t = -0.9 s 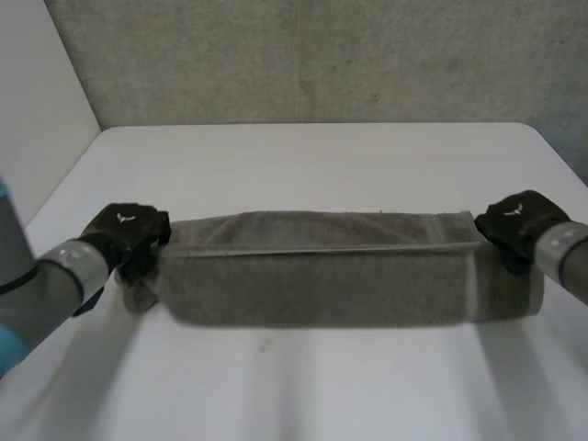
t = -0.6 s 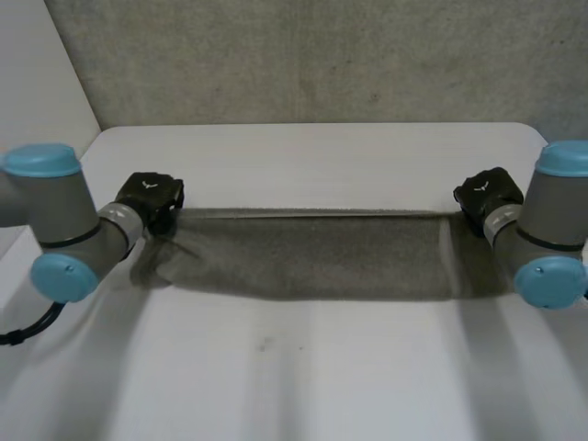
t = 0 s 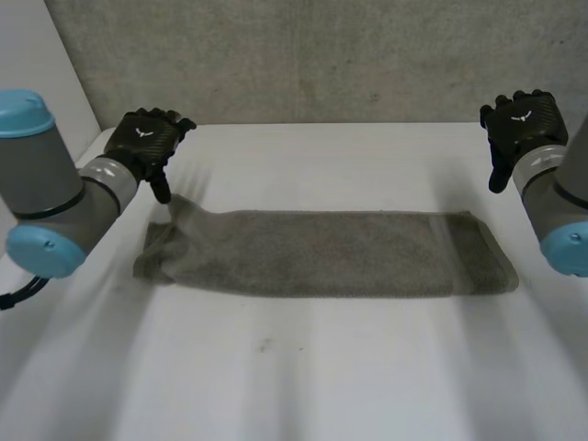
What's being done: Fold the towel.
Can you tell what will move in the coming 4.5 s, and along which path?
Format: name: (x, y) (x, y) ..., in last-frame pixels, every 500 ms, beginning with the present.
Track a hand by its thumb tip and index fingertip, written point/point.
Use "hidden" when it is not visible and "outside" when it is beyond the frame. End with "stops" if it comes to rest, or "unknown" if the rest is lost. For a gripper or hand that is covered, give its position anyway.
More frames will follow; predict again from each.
gray towel: (325, 253) (325, 253) (325, 251) (338, 261) (344, 265) (341, 261) (336, 260) (323, 264) (306, 271) (289, 277)
left black-gloved robot hand: (164, 200)/(194, 126) (154, 266)/(184, 189) (151, 266)/(179, 188) (151, 268)/(180, 190) (156, 266)/(186, 186) (176, 264)/(207, 183) (231, 291)/(254, 213) (253, 301)/(270, 226) (254, 301)/(266, 227) (255, 300)/(261, 228)
right black-gloved robot hand: (495, 189)/(483, 121) (494, 286)/(480, 247) (505, 277)/(495, 257) (415, 217)/(397, 185) (336, 217)/(304, 168) (304, 283)/(256, 217) (383, 254)/(357, 206) (393, 257)/(376, 209) (356, 280)/(340, 222) (319, 304)/(304, 234)

